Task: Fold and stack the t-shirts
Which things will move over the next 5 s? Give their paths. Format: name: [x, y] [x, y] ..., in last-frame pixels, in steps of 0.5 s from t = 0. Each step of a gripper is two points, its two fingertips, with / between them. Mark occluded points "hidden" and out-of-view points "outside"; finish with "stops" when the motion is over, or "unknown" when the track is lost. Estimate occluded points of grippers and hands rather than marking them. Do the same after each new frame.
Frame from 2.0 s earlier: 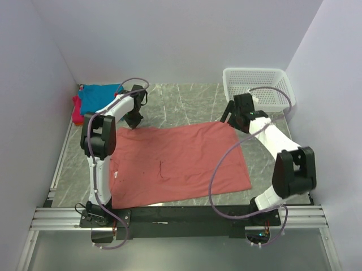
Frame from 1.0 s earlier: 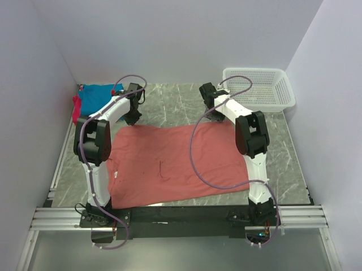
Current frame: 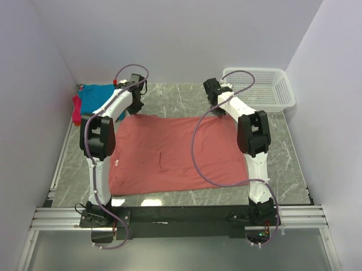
salmon-red t-shirt: [176, 154] [176, 157] [176, 161] [176, 164] [176, 167] stops
robot's left gripper: [134, 113]/[134, 113] [131, 123]/[131, 123] [127, 135]/[127, 135] [125, 143]/[125, 143] [122, 165]/[127, 162] [123, 162]/[139, 151] [132, 166]/[135, 164] [124, 179]/[124, 179] [125, 192]/[126, 191] [123, 200]/[132, 194] [121, 170]/[138, 158]
robot's right gripper: [221, 115]/[221, 115] [223, 117]/[223, 117] [225, 128]/[225, 128] [227, 134]/[227, 134] [226, 153]/[229, 153] [219, 150]/[232, 154] [214, 148]/[227, 151] [212, 149]/[225, 152] [201, 149]/[212, 150] [197, 144]/[209, 145] [191, 148]/[203, 148]

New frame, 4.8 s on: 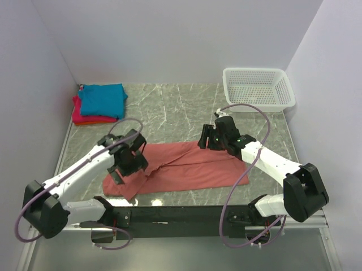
salmon-red t-shirt: [175, 167] [174, 167] [174, 167] [174, 167] [174, 167] [174, 166] [175, 161] [181, 160] [177, 151] stops
robot's left gripper: [124, 182]/[142, 170] [122, 158]/[136, 145] [125, 162]/[140, 150] [125, 162]/[139, 150] [125, 162]/[139, 149] [125, 160]/[139, 148] [132, 146]/[148, 137] [172, 109]/[186, 102] [184, 102]/[195, 93] [176, 87]/[191, 79] [144, 192]/[162, 185]
robot's right gripper: [198, 144]/[210, 145] [154, 168]/[164, 165] [141, 177]/[154, 177] [149, 174]/[149, 174] [159, 181]/[159, 181] [167, 165]/[179, 166] [206, 148]/[219, 152] [178, 190]/[191, 187] [167, 202]/[179, 194] [184, 180]/[200, 176] [193, 198]/[208, 197]

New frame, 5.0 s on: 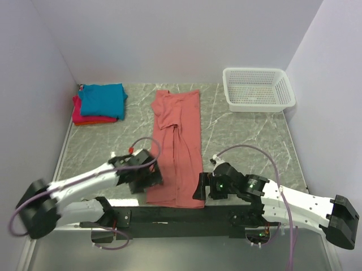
salmon-red t-shirt: [176, 150] [176, 150] [176, 150] [176, 147] [176, 132] [177, 127] [177, 126] [177, 126] [177, 126] [176, 139] [175, 143]
robot's left gripper: [144, 190]/[163, 183] [139, 207]/[151, 201] [146, 204]/[152, 201] [152, 192]/[152, 192] [152, 149]/[152, 149] [155, 132]/[155, 132] [148, 123]/[163, 115] [142, 158]/[156, 149] [154, 158]/[155, 157] [152, 170]/[152, 170] [149, 169]/[149, 169]
robot's right gripper: [193, 197]/[208, 196] [193, 203]/[204, 204] [195, 205]/[198, 206] [196, 195]/[196, 195] [196, 151]/[196, 151] [194, 135]/[194, 135] [188, 119]/[198, 123] [198, 156]/[207, 160] [199, 161]/[201, 162] [201, 172]/[201, 172] [204, 169]/[204, 169]

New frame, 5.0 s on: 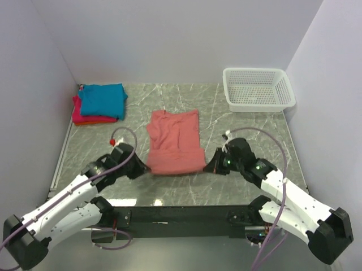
salmon-red t-shirt: [175, 143] [171, 132] [171, 125] [171, 123] [171, 123] [171, 123] [172, 123] [169, 123] [148, 114] [115, 93] [108, 91]
robot's left gripper: [149, 169]/[149, 169] [144, 125]/[144, 125] [148, 105]/[148, 105] [144, 109]/[158, 101] [137, 104]/[153, 97] [140, 118]/[155, 113] [145, 122]/[159, 119] [155, 120]/[155, 120] [133, 105]/[133, 105] [107, 77]/[107, 77] [93, 76]/[94, 76]
robot's right gripper: [204, 169]/[204, 169] [201, 131]/[201, 131] [200, 111]/[200, 111] [197, 104]/[208, 111] [203, 111]/[216, 116] [209, 137]/[222, 141] [217, 139]/[232, 142] [220, 139]/[236, 142] [222, 139]/[237, 142] stops

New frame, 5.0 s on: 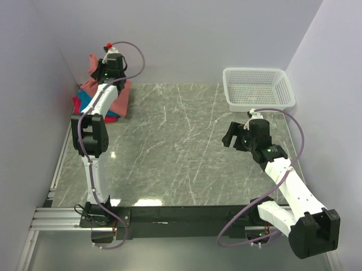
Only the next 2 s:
salmon-red t-shirt: [107, 91] [99, 96] stops
robot's left gripper: [93, 76]/[94, 76] [67, 92]/[83, 90] [64, 81]/[81, 69] [121, 125]/[137, 114] [132, 153]/[149, 144]
robot's right gripper: [223, 139]/[239, 142] [223, 139]/[240, 143] [227, 137]/[243, 142] [229, 138]/[245, 144] [231, 143]/[247, 150]

